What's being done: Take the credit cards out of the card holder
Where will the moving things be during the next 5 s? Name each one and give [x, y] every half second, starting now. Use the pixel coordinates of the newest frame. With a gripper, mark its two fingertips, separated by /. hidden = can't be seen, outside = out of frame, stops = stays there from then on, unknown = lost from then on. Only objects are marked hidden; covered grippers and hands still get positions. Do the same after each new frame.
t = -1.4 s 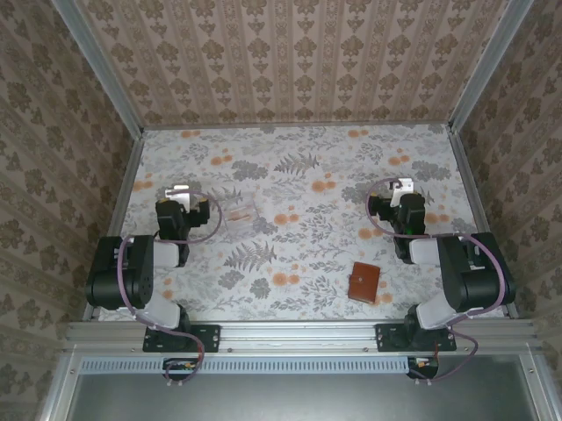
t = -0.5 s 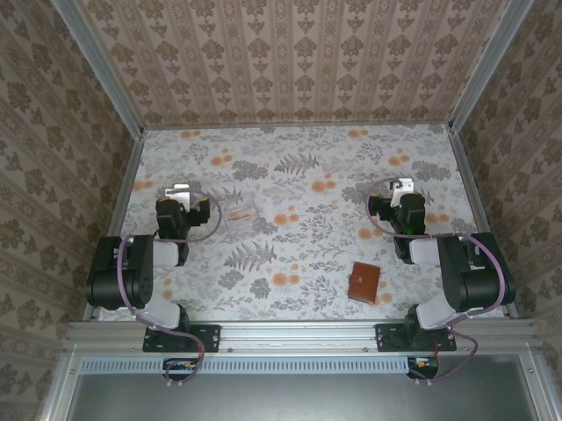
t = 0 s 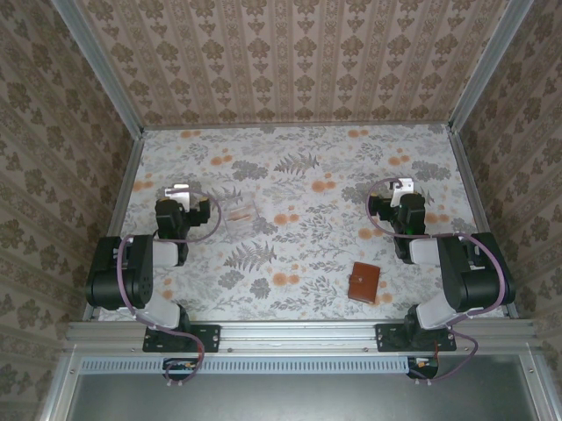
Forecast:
clear acrylic card stand: [240, 216] [240, 216] [240, 216] [240, 216] [240, 216] [240, 216] [242, 214] [253, 209] [289, 200] stops
robot's left gripper: [171, 199]/[201, 199] [171, 199]/[201, 199] [171, 198]/[202, 198] [158, 186]/[189, 180] [192, 208]/[209, 202] [217, 208]/[226, 205] [221, 209]/[226, 208] [234, 199]/[235, 199] [272, 186]/[273, 186] [276, 187]/[279, 187] [270, 183]/[276, 183]
robot's right gripper: [374, 193]/[404, 193] [374, 193]/[404, 193] [374, 190]/[404, 189] [371, 179]/[402, 180] [367, 185]/[395, 189] [366, 186]/[394, 189] [366, 185]/[394, 188] [366, 185]/[394, 188] [366, 185]/[394, 188] [366, 185]/[394, 188] [363, 194]/[390, 200]

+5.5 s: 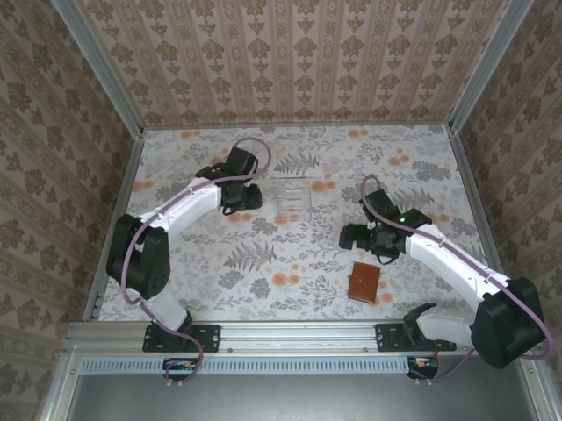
brown leather card holder: [364, 282] [364, 282] [365, 282] [340, 271] [321, 263] [307, 256] [299, 252] stops
robot's left gripper: [248, 203]/[256, 202] [246, 206]/[255, 204] [247, 207]/[256, 206] [238, 213]/[248, 211] [227, 222]/[237, 220] [229, 225]/[239, 223] [250, 231]/[260, 230] [288, 237]/[298, 238] [291, 247]/[301, 247] [288, 249]/[300, 250] [292, 251]/[297, 251]
robot's right gripper: [346, 242]/[378, 248] [351, 277]/[382, 286] [351, 278]/[378, 285] [334, 268]/[357, 272] [291, 253]/[314, 254] [284, 248]/[309, 248] [294, 240]/[319, 245] [323, 238]/[344, 246] [328, 240]/[349, 249] stops

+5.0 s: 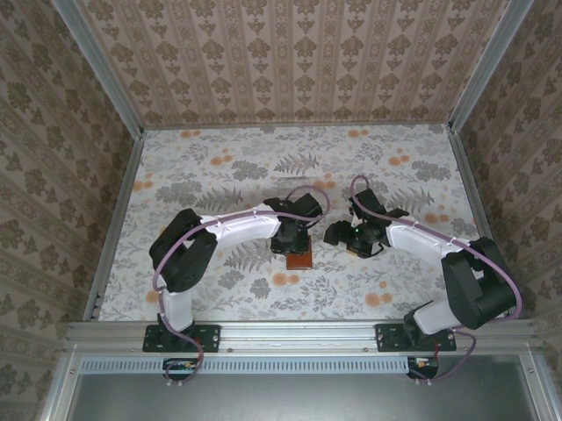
black credit card: hidden hidden hidden hidden hidden hidden hidden [299, 254] [288, 252] [282, 250] [282, 249]
robot's left gripper: [292, 251]/[297, 251] [300, 247]/[301, 248] [292, 245]/[293, 245] [276, 255]/[278, 254] [275, 255]/[276, 255] [276, 255]/[277, 255] [274, 256]/[275, 256] [269, 258]/[270, 258] [254, 254]/[255, 254] [247, 251]/[248, 251] [244, 251]/[247, 250]
robot's right gripper: [328, 241]/[347, 250] [318, 244]/[335, 252] [309, 245]/[325, 250] [307, 245]/[332, 246] [293, 252]/[324, 248] [294, 254]/[324, 250] [296, 251]/[327, 246] [308, 245]/[333, 242] [312, 243]/[333, 242] [314, 247]/[340, 243] [314, 247]/[339, 243]

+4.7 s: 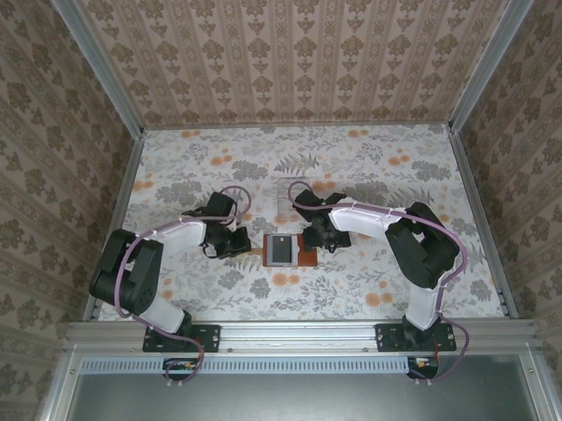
robot's left gripper: [247, 251]/[248, 250] [243, 247]/[248, 245] [261, 242]/[267, 240] [265, 244]/[273, 242] [266, 247]/[272, 245] stops
robot's right gripper: [314, 247]/[339, 243] [314, 246]/[339, 243] [314, 245]/[338, 242] [313, 242]/[337, 240] [305, 236]/[325, 235] [290, 240]/[302, 242] [297, 249]/[307, 250] [296, 249]/[303, 250] [287, 245]/[294, 247] stops

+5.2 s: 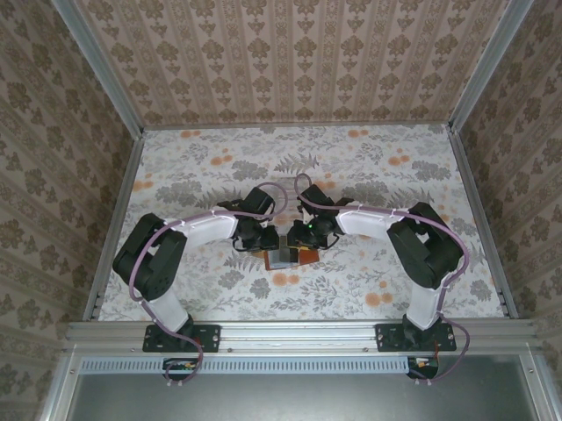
robot's right gripper: [291, 244]/[299, 246] [298, 245]/[309, 247] [297, 247]/[306, 250] [294, 245]/[302, 248] [291, 247]/[298, 249] [289, 246]/[293, 247] [291, 245]/[292, 246] [301, 244]/[303, 245] stops

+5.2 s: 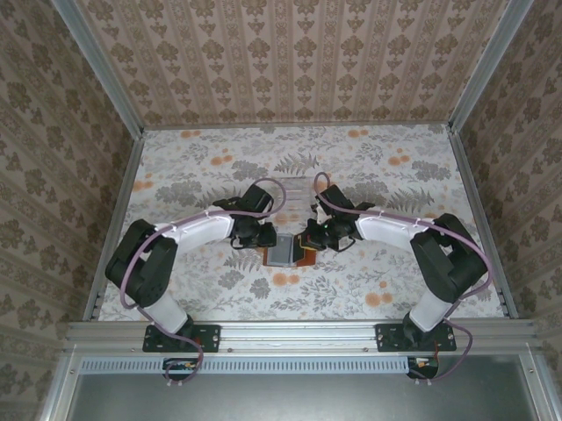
black credit card: [299, 247] [304, 223] [302, 207] [296, 200] [293, 201] [295, 205] stops
robot's left gripper: [266, 243]/[272, 243] [259, 243]/[265, 242] [249, 246]/[255, 245] stops
robot's right gripper: [302, 245]/[303, 245] [306, 222]/[307, 222] [304, 202]/[305, 202] [297, 195]/[297, 195] [295, 200]/[295, 199] [295, 207]/[295, 207] [294, 207]/[294, 205] [293, 211]/[293, 208] [293, 211]/[293, 207] [293, 215]/[293, 211] [293, 212]/[293, 212]

